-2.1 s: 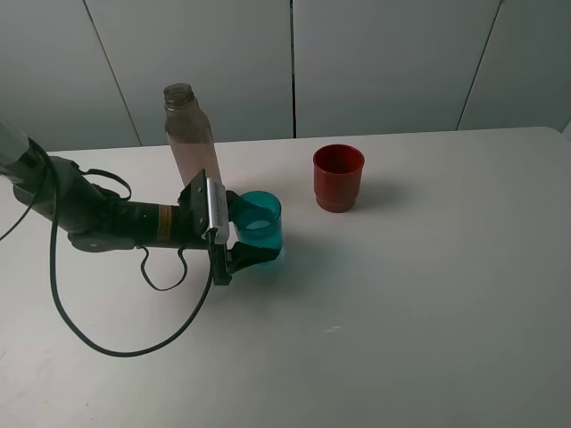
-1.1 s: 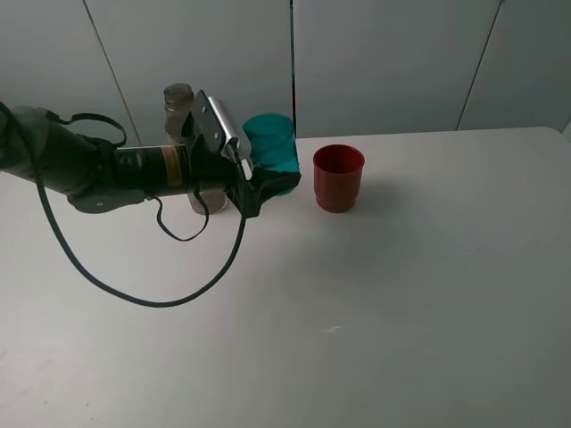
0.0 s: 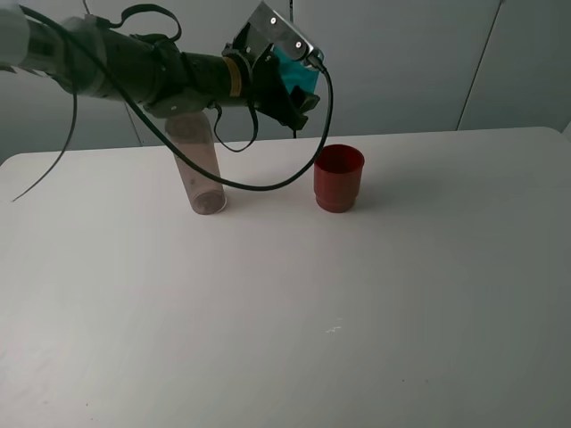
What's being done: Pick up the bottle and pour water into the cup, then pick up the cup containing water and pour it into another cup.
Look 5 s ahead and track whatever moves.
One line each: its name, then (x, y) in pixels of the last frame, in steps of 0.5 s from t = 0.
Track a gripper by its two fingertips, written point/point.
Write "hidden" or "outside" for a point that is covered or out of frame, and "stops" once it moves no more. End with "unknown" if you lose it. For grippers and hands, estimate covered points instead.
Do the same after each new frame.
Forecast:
teal translucent cup: (292, 75) (292, 100) (299, 121) (305, 127) (306, 122) (308, 117) (308, 116) (307, 115) (308, 107) (311, 104) (314, 103)
black robot gripper: (319, 99)/(293, 73) (309, 127)/(298, 90) (310, 149)/(307, 104) (312, 154)/(312, 104) (312, 146)/(312, 97) (312, 138)/(312, 90) (311, 136)/(313, 89) (308, 134)/(315, 88) (305, 127)/(319, 83) (306, 122)/(326, 81) (306, 121)/(332, 82)

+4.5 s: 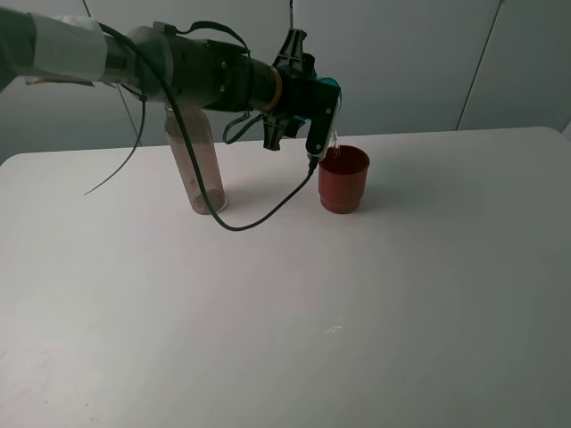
teal translucent cup: (311, 103) (315, 103) (320, 103) (326, 104) (325, 103) (325, 103) (342, 103) (338, 111) (318, 109) (310, 116) (317, 152)
black robot gripper: (306, 122)/(327, 81) (306, 121)/(332, 82) (310, 122)/(336, 81) (315, 122)/(341, 80) (314, 121)/(341, 80) (313, 120)/(342, 80) (336, 129)/(346, 79) (348, 143)/(340, 100) (340, 142)/(319, 104) (334, 149)/(311, 107) (341, 187)/(325, 137)

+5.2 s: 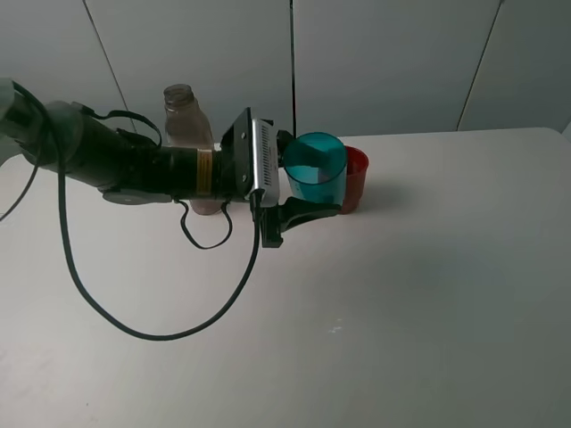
teal translucent cup: (316, 175) (320, 207) (317, 222) (314, 233) (313, 230) stops
black robot gripper: (341, 209)/(329, 160) (341, 239)/(331, 193) (335, 253)/(327, 209) (331, 260)/(324, 217) (336, 233)/(325, 184) (344, 140)/(320, 99) (267, 47)/(237, 34) (97, 15)/(72, 10) outside outside outside

